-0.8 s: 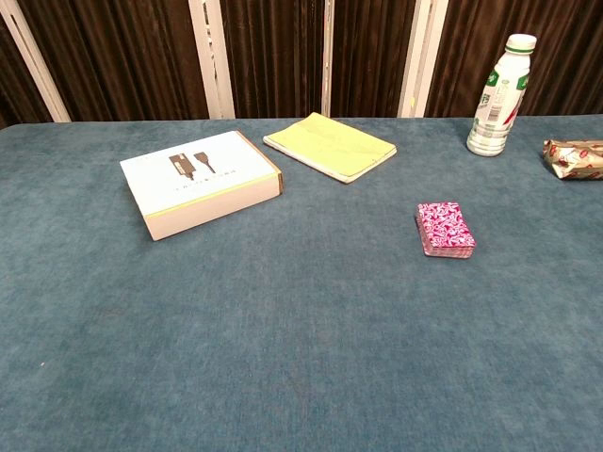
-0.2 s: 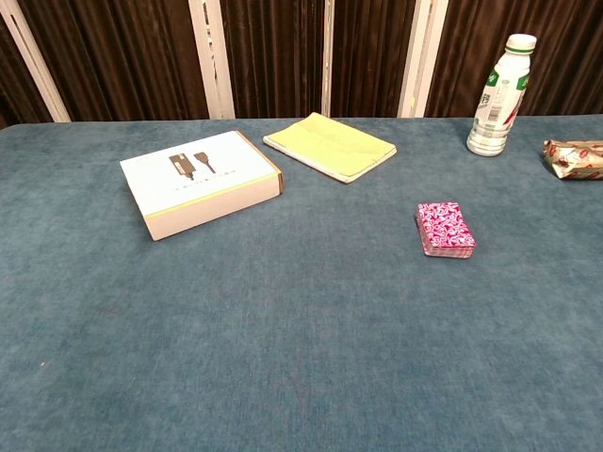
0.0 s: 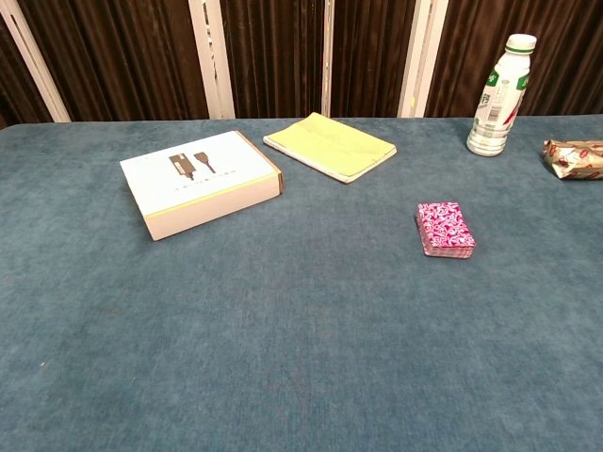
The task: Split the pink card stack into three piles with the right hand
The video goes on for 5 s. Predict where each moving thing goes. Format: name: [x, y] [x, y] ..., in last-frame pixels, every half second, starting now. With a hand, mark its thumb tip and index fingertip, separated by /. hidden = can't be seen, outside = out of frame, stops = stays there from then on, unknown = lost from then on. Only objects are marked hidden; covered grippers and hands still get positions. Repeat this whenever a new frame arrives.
pink card packet: [446, 226] [446, 226] [446, 226] [446, 226] [446, 226] [445, 227] [442, 227] [440, 221] [491, 219] [526, 230] [518, 240]
right robot hand: outside outside [484, 233]/[463, 160] [449, 247]/[432, 181] [443, 252]/[430, 191] [450, 253]/[440, 201] [449, 253]/[440, 202] [446, 248]/[438, 197] [498, 248]/[489, 195] [535, 259]/[522, 206] [533, 267]/[513, 210]

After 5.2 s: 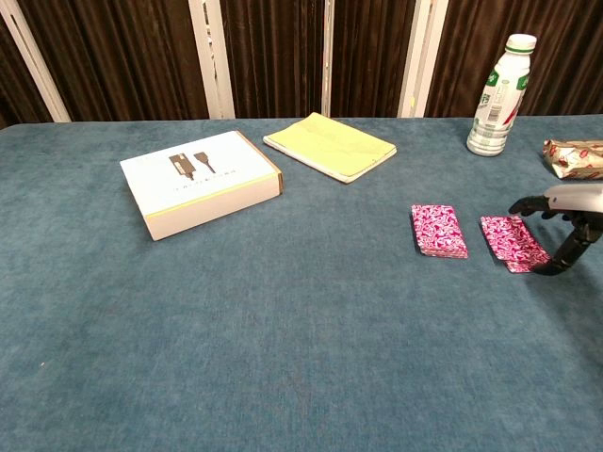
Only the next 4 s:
pink card packet: [438, 229] [438, 229] [438, 229] [438, 229] [436, 227] [433, 222] [403, 226] [360, 252] [352, 275]
right robot hand: [533, 269]/[511, 210] [484, 238]/[455, 180] [461, 254]/[431, 199] [456, 256]/[429, 204] [451, 253]/[427, 205] [446, 249]/[423, 200] [418, 256]/[392, 200] [380, 285]/[350, 223] [373, 308]/[341, 245]

